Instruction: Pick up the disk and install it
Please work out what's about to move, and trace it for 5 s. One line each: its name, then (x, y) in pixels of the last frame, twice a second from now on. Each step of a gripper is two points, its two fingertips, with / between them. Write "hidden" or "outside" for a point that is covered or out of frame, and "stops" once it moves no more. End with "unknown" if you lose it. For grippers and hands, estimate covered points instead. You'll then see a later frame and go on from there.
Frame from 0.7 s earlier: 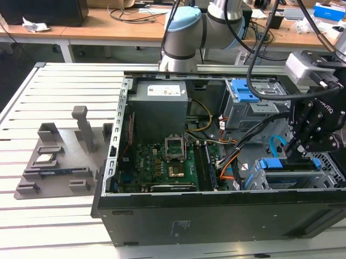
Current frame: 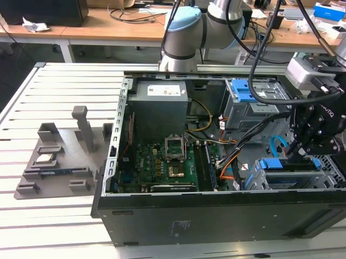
gripper: (294, 153)/(295, 156) (295, 154)/(296, 157) (294, 156)/(296, 158) (295, 154)/(296, 157) (295, 154)/(297, 156) (294, 152)/(296, 155) (295, 153)/(297, 156) (295, 154)/(297, 157) (294, 156)/(296, 158) (293, 154)/(297, 160) (298, 145)/(299, 147)

